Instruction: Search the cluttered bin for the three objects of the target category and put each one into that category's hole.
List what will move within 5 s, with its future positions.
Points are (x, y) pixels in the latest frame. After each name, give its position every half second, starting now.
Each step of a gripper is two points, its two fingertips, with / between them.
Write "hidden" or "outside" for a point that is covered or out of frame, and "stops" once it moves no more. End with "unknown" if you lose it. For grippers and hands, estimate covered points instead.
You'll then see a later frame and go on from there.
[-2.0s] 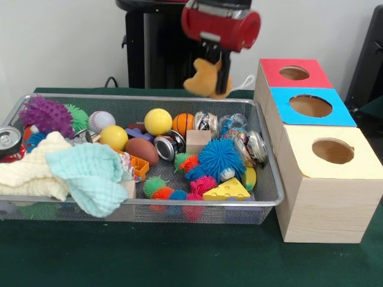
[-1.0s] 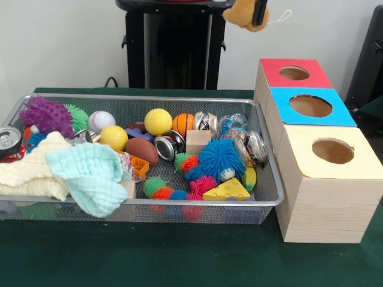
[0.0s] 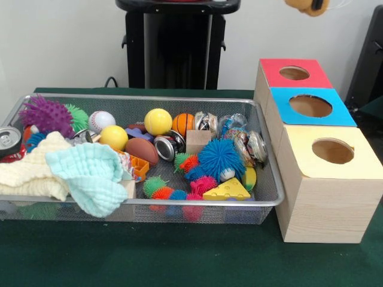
orange plush bear: (308, 0) (307, 13) (291, 24) (275, 31) (269, 39) (274, 42) (275, 41) (275, 40) (278, 27) (281, 14) (282, 13)
gripper: (307, 6)/(305, 6) (309, 20)/(307, 19) (292, 31)/(290, 30) (270, 39)/(269, 39) (266, 49)/(265, 48) (272, 50)/(270, 49) (273, 48)/(271, 47) (272, 48)/(271, 47) (274, 34)/(273, 33) (279, 18)/(278, 18) (276, 21)/(275, 20)

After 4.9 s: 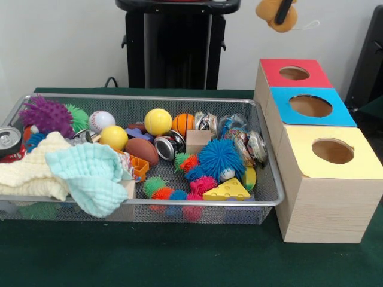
orange plush bear: (277, 12) (301, 18) (318, 19) (308, 19) (295, 18) (281, 20) (284, 31) (292, 41) (298, 49) (303, 52) (302, 51)
gripper: (273, 19)/(272, 18) (298, 25)/(296, 24) (315, 25)/(313, 24) (304, 23)/(302, 23) (290, 23)/(288, 22) (274, 26)/(272, 25) (272, 35)/(271, 35) (290, 47)/(289, 47) (293, 55)/(292, 54) (302, 57)/(300, 57) (299, 57)/(298, 56)

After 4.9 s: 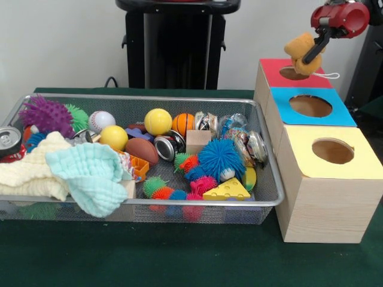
orange plush bear: (303, 53) (299, 46) (292, 41) (285, 43) (282, 51) (282, 55) (289, 55) (300, 54) (306, 58) (307, 60) (306, 61)
gripper: (300, 58)/(299, 58) (297, 50)/(295, 50) (287, 46)/(285, 45) (282, 48)/(280, 47) (279, 56)/(277, 55) (280, 61)/(278, 60) (286, 60)/(284, 59) (298, 58)/(296, 57) (304, 62)/(302, 61) (308, 70)/(305, 69) (305, 67)/(303, 66)

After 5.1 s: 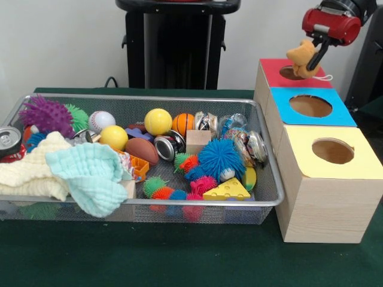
orange plush bear: (304, 59) (291, 60) (284, 62) (282, 57) (282, 53) (283, 55) (281, 57) (281, 59) (285, 61) (291, 68) (294, 72)
gripper: (302, 65)/(300, 64) (290, 65)/(288, 64) (283, 68)/(281, 67) (280, 63)/(277, 62) (282, 59)/(279, 58) (281, 60)/(279, 60) (280, 63)/(277, 63) (280, 64)/(278, 63) (282, 65)/(279, 64) (291, 75)/(289, 74) (293, 79)/(291, 78)

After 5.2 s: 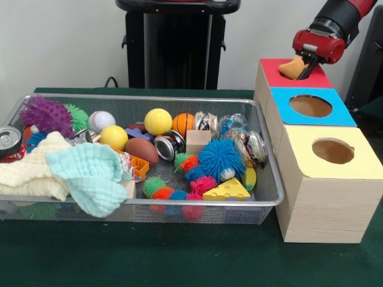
orange plush bear: (294, 72) (292, 71) (292, 71) (293, 70) (293, 70) (294, 70) (296, 67) (298, 63) stops
wooden three-hole sorting box: (317, 152) (317, 152) (317, 152) (317, 152) (318, 151) (319, 150) (320, 149) (322, 145) stops
gripper: (293, 79)/(287, 77) (295, 79)/(284, 75) (295, 79)/(284, 75) (295, 78)/(285, 75) (296, 78)/(285, 74) (297, 78)/(287, 74) (300, 74)/(290, 71) (301, 71)/(290, 67) (298, 73)/(287, 69) (298, 73)/(287, 69) (301, 71)/(290, 67)

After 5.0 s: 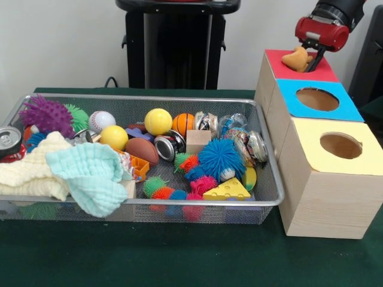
orange plush bear: (297, 63) (299, 61) (298, 61) (299, 63) (298, 64) (296, 67) (292, 74) stops
gripper: (301, 71)/(290, 67) (301, 70)/(290, 66) (300, 69)/(289, 65) (301, 68)/(289, 63) (300, 69)/(288, 64) (297, 73)/(285, 68) (288, 78)/(288, 78) (288, 78)/(288, 78) (291, 80)/(279, 76) (291, 80)/(279, 76) (294, 74)/(282, 70)

